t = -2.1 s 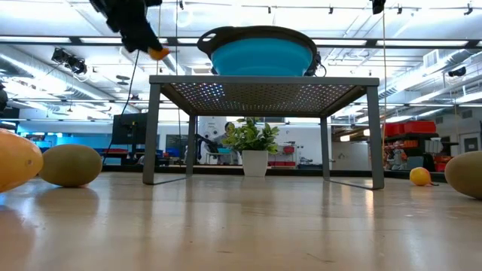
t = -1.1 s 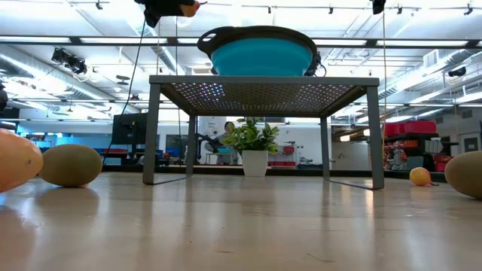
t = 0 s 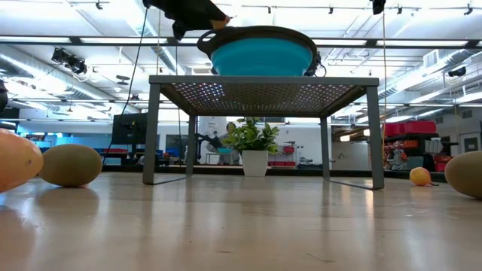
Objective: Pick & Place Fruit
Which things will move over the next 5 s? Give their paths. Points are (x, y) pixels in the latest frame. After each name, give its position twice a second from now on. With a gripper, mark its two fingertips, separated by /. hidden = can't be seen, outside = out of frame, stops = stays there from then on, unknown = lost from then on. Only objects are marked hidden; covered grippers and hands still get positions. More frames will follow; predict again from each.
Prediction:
small orange fruit with stem: (219, 21) (234, 13) hidden hidden hidden hidden hidden hidden hidden hidden hidden
robot's left gripper: (223, 27)/(224, 19) (238, 17)/(240, 8) (239, 31)/(241, 23) (259, 35)/(262, 27) (258, 38)/(262, 27) (255, 42)/(264, 24) (255, 42)/(263, 26) (258, 37)/(261, 29) (259, 33)/(260, 32) (261, 29)/(261, 29) (261, 29)/(261, 28)

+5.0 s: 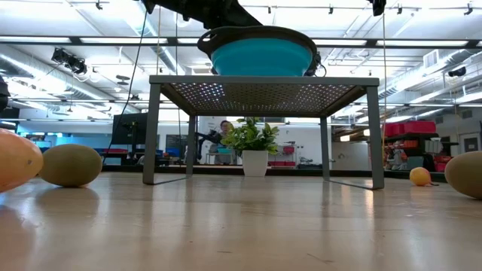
robot's left gripper: (261, 29)/(261, 28) (250, 5)/(250, 5) (247, 1)/(247, 1) outside outside (191, 1)/(191, 1) outside stops
robot's right gripper: outside outside outside outside outside outside outside outside outside outside (360, 12)/(360, 12)

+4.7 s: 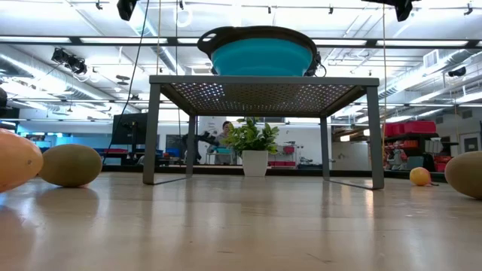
robot's right gripper: outside (361, 17)/(361, 17) (371, 47)/(371, 47) (380, 64)/(380, 64) (389, 95)/(389, 95) (390, 108)/(390, 108) (388, 115)/(391, 118) (387, 126)/(394, 133) (395, 148)/(402, 152) (403, 163)/(409, 164) (404, 163)/(409, 165)

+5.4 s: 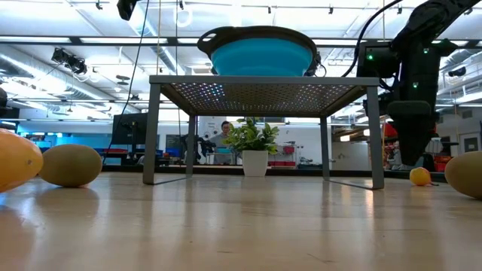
small orange fruit with stem: (420, 177) (420, 177) (420, 177) (420, 177) (420, 177) (421, 175) (420, 165) (419, 156) (415, 146) (419, 136) (431, 126)
robot's right gripper: (406, 164)/(411, 164) (412, 176)/(418, 172) (413, 176)/(419, 173) (419, 183)/(423, 179) (421, 182)/(423, 180) (421, 182)/(424, 180) (422, 179)/(424, 178) (418, 170)/(421, 168) (416, 148)/(418, 147) (422, 142)/(423, 141) (438, 128)/(438, 127)

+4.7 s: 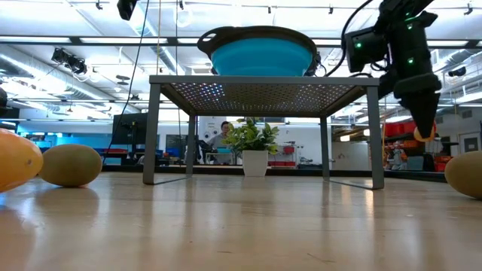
small orange fruit with stem: (425, 132) (435, 122) (407, 96) (382, 70) (362, 57) (338, 26) hidden hidden hidden (276, 16) hidden
robot's right gripper: (428, 136)/(429, 136) (439, 125)/(438, 125) (419, 110)/(419, 112) (380, 71)/(382, 75) (360, 56)/(361, 63) (328, 17)/(327, 28) outside/(317, 12) outside outside outside/(283, 7) (262, 35)/(266, 41)

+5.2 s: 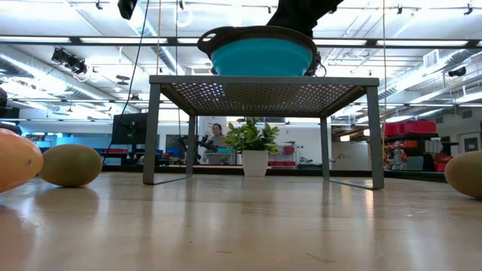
robot's left gripper: outside outside outside outside outside outside outside outside outside outside (151, 17)/(151, 17)
robot's right gripper: (260, 39)/(264, 45) (260, 38)/(264, 45) (259, 37)/(265, 46) (260, 36)/(266, 45) (270, 6)/(274, 19) outside outside outside outside outside outside

